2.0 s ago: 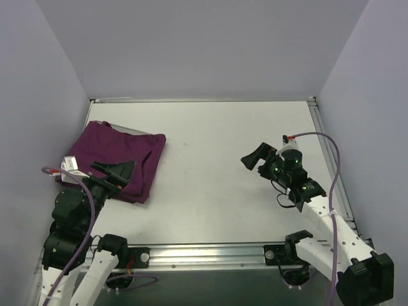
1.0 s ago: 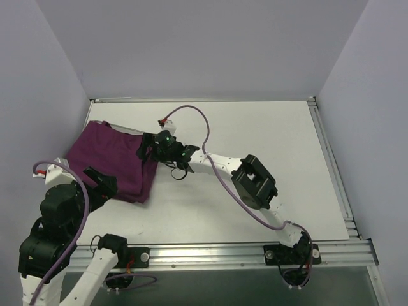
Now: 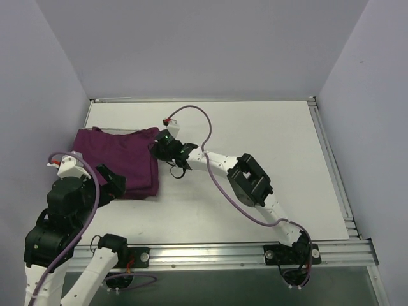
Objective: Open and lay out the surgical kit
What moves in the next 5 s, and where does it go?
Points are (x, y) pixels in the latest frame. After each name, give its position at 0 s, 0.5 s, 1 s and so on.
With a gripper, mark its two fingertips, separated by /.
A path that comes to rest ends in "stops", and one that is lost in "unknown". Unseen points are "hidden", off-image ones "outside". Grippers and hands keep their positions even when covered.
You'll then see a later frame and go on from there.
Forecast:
purple wrapping cloth: (113, 164) (153, 166) (197, 144) (205, 140) (205, 140) (205, 140) (205, 140) (198, 140) (175, 138) (164, 138) (168, 143)
wire mesh instrument tray: (115, 157) (153, 159) (197, 138) (204, 133) stops
left gripper: (98, 166)/(125, 178) (123, 152)/(142, 171) (151, 134)/(165, 158) (175, 121)/(187, 145) (229, 125)/(226, 149) (258, 138)/(251, 163) (245, 140)/(248, 164) (220, 152)/(221, 156) (135, 136)/(137, 139) (94, 126)/(100, 135) (101, 123)/(116, 144)
right gripper: (150, 151)/(152, 154) (186, 146)/(189, 148) (232, 132)/(234, 134) (238, 127)/(241, 129) (262, 128)/(275, 135) (304, 132)/(316, 146) (300, 131)/(314, 145) (285, 130)/(300, 143) (241, 123)/(258, 131) (199, 126)/(215, 134) (158, 139)/(171, 155)

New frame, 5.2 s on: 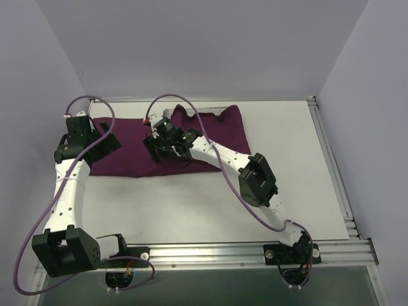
purple wrapping cloth: (170, 144) (170, 144) (170, 144) (170, 144) (184, 144) (208, 145) stops
left gripper: (103, 122)/(120, 147) (104, 122)/(122, 147) (105, 122)/(123, 147) (108, 123)/(126, 147) (115, 125)/(135, 149) (123, 126)/(144, 149) (129, 124)/(149, 147) (132, 124)/(151, 145) stops
right gripper: (145, 143)/(157, 162) (152, 138)/(164, 156) (157, 141)/(165, 152) (177, 138)/(181, 142) (240, 121)/(246, 126) (286, 112)/(296, 122) (257, 113)/(270, 122) (245, 115)/(257, 122) (244, 117)/(254, 123) (244, 119)/(250, 124) (248, 117)/(251, 120)

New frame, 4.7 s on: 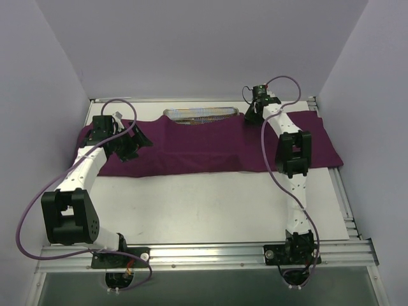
purple wrapping cloth: (208, 144) (208, 144) (208, 145) (214, 149) (218, 152) (218, 152) (218, 152) (218, 152) (223, 158) (227, 162) (228, 163)
wire mesh instrument tray: (204, 133) (204, 133) (204, 133) (204, 133) (204, 133) (204, 133) (204, 133) (204, 133) (208, 135) (212, 137) (213, 138)
left gripper: (133, 124)/(152, 145) (132, 124)/(152, 145) (130, 123)/(150, 147) (129, 123)/(148, 147) (131, 125)/(148, 150) (135, 129)/(149, 156) (137, 130)/(150, 157) (138, 129)/(151, 156) (138, 129)/(152, 156) (136, 130)/(150, 157) (131, 130)/(146, 158)
right gripper: (245, 120)/(249, 123) (251, 115)/(254, 117) (263, 144)/(266, 146) (261, 162)/(273, 169) (264, 164)/(281, 174) (273, 139)/(293, 150) (282, 144)/(298, 154) (289, 153)/(299, 160) (311, 178)/(315, 182) (264, 141)/(277, 145) (209, 135)/(226, 139)

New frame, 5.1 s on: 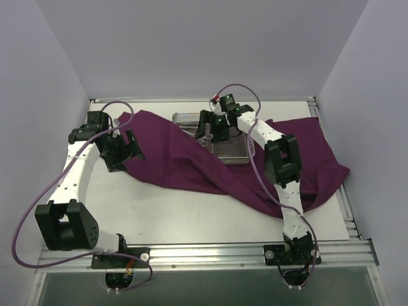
purple wrapping cloth: (228, 163) (228, 163) (227, 159) (211, 175) (208, 181) stops
left gripper: (129, 130)/(144, 159) (127, 128)/(142, 157) (109, 124)/(125, 152) (91, 123)/(109, 148) (110, 132)/(122, 144) (135, 143)/(140, 141) (134, 147)/(138, 146) (124, 149)/(128, 148) (118, 142)/(123, 140) (109, 132)/(123, 123) (120, 138)/(140, 131)
right gripper: (196, 138)/(213, 142) (191, 142)/(198, 143) (168, 140)/(172, 140) (157, 178)/(164, 202) (214, 152)/(220, 169) (276, 118)/(281, 121) (275, 134)/(279, 135) (274, 135)/(279, 136) (274, 127)/(280, 129) (272, 120)/(289, 127) (270, 127)/(291, 135)

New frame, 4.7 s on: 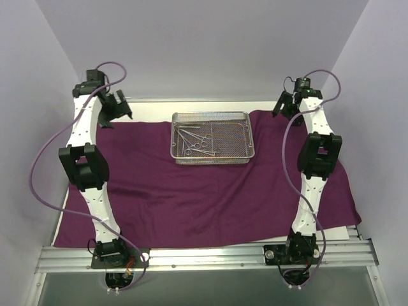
left gripper: (113, 128)/(132, 118) (126, 147)/(147, 142) (134, 157)/(154, 155) (130, 155)/(148, 148) (127, 152)/(141, 141) (129, 145)/(145, 136) (130, 143)/(146, 136) (128, 147)/(145, 140) (125, 149)/(142, 142) (122, 147)/(136, 137) (129, 140)/(144, 131)
right gripper: (273, 116)/(295, 125) (267, 136)/(288, 143) (265, 145)/(286, 150) (264, 141)/(285, 148) (264, 137)/(284, 146) (274, 144)/(293, 154) (275, 131)/(296, 140) (274, 130)/(295, 137) (273, 132)/(294, 139) (275, 130)/(295, 138) (270, 125)/(289, 131)

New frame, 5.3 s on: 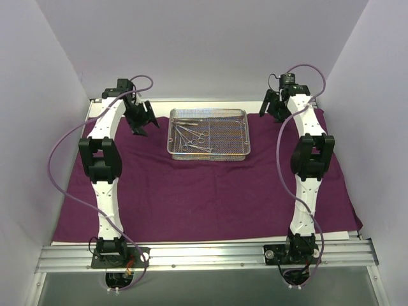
left gripper: (145, 135)/(159, 127) (158, 141)/(163, 140) (163, 135)/(167, 133) (148, 138)/(154, 135) (133, 141)/(140, 137) (124, 151)/(133, 147) (124, 167)/(133, 163) (120, 168)/(129, 163) (121, 165)/(128, 160) (124, 169)/(131, 165) (120, 170)/(127, 165)
right gripper: (260, 116)/(278, 122) (256, 130)/(260, 131) (253, 128)/(258, 130) (256, 127)/(264, 131) (260, 126)/(270, 132) (267, 136)/(282, 144) (278, 161)/(298, 170) (280, 170)/(298, 180) (275, 164)/(293, 172) (269, 180)/(276, 185) (263, 179)/(270, 184)

